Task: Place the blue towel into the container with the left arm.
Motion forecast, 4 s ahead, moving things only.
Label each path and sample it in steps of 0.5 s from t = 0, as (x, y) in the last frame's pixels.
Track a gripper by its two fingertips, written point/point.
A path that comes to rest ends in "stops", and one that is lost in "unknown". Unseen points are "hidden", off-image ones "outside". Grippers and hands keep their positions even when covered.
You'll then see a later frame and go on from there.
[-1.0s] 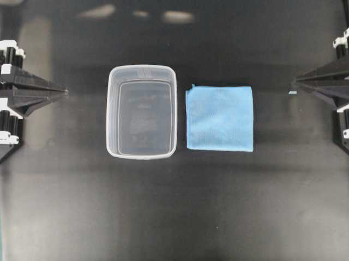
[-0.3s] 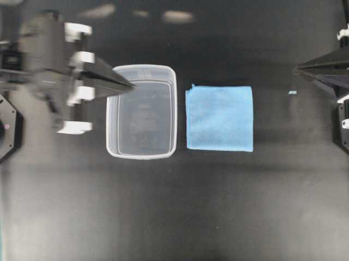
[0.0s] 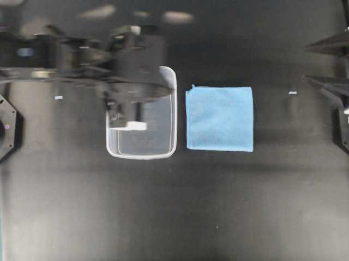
blue towel: (220, 118) (220, 118) (220, 118) (222, 118) (225, 106) (185, 94) (152, 102) (148, 108) (144, 113)
robot's left gripper: (172, 86)/(171, 90) (216, 80)/(213, 119) (216, 99)/(214, 131) (219, 116)/(219, 124) (232, 97)/(231, 102) (165, 82)/(164, 88) (143, 94)/(142, 99) (141, 89)/(141, 106) (135, 70)/(136, 112)
robot's right gripper: (307, 82)/(307, 42) (327, 81)/(327, 31) (335, 80)/(335, 29) stops

